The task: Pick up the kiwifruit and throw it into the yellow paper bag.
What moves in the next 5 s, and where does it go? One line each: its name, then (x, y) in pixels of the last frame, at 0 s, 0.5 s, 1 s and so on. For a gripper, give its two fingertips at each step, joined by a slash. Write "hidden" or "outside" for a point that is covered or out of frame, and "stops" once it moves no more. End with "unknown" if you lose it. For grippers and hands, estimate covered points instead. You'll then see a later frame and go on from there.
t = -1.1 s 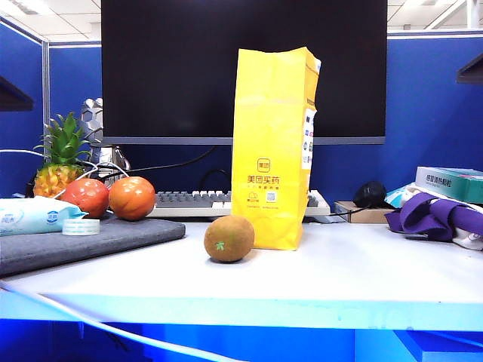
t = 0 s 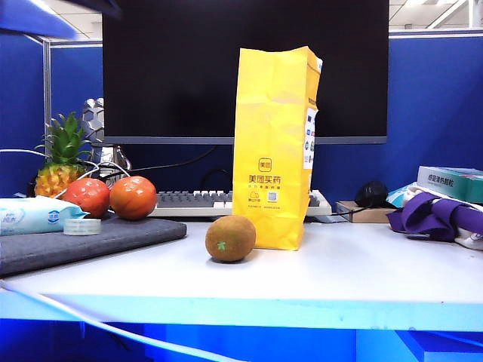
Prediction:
brown kiwifruit: (229, 238) (229, 238) (229, 238) (230, 238) (240, 238) (257, 219) (206, 128) hidden (280, 20) hidden hidden
robot's left gripper: (76, 32)/(114, 11) (179, 115)/(216, 99) (203, 185)/(247, 186) (209, 210)/(256, 210) (222, 232)/(271, 226) (263, 219)/(285, 213) (198, 96)/(216, 93) outside (266, 15)/(285, 17) outside outside
robot's right gripper: outside (406, 30)/(461, 52) (376, 72)/(427, 91) (363, 99)/(409, 125) (359, 96)/(405, 123) (359, 94)/(404, 120) (354, 74)/(397, 101) (348, 51)/(389, 78) (344, 31)/(383, 62) (344, 13)/(381, 48) outside

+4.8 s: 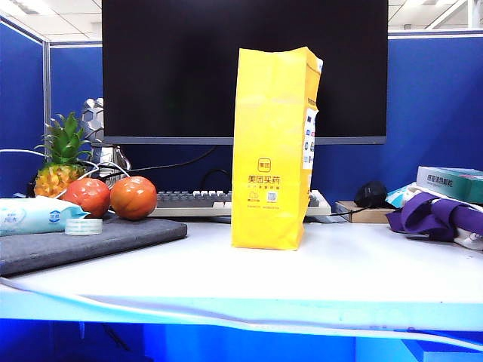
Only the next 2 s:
robot's left gripper: outside outside outside outside/(1, 4) outside
robot's right gripper: outside outside outside/(466, 3) (432, 37)/(478, 63) (436, 67)/outside

